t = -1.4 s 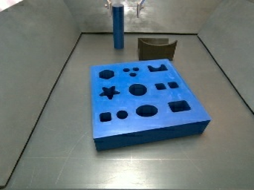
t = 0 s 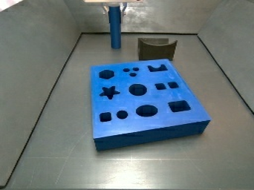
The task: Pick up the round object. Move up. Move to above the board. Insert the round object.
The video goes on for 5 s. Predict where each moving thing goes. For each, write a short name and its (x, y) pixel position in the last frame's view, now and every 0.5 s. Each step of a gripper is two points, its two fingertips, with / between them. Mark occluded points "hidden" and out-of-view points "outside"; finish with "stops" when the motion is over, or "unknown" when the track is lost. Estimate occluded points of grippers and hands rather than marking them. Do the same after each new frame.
blue cylindrical peg: (115, 26) (115, 26) (115, 26) (115, 26) (116, 26) (116, 26) (116, 27) (116, 27) (116, 25) (115, 18) (114, 8)
gripper: (121, 23)/(111, 23) (123, 22)/(113, 22) (123, 23)/(113, 23) (122, 23)/(112, 23) (122, 23)/(112, 23) (122, 23)/(112, 23) (122, 23)/(112, 23) (122, 23)/(112, 23) (122, 23)/(112, 23) (121, 13)/(111, 14) outside

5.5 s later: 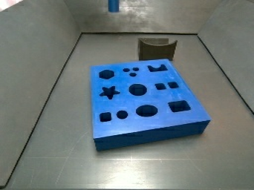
blue cylindrical peg: (114, 2) hidden hidden hidden hidden hidden (118, 0) (119, 1) (120, 3) (119, 9) (131, 18)

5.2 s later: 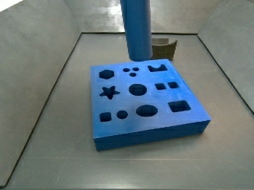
blue cylindrical peg: (137, 21) (154, 24) (152, 28) (144, 38) (136, 55) (137, 60) (139, 66) (139, 71) stops
blue board with shaped holes: (142, 102) (142, 102) (142, 102) (142, 102) (142, 102) (142, 102) (142, 99) (141, 98) (142, 97) (144, 95) (143, 95)
gripper: outside (166, 5)/(143, 7) (166, 13)/(144, 13) (157, 32)/(138, 30) (147, 54)/(131, 50) (148, 58)/(133, 54) (148, 66)/(134, 61) (149, 73)/(136, 66) stops

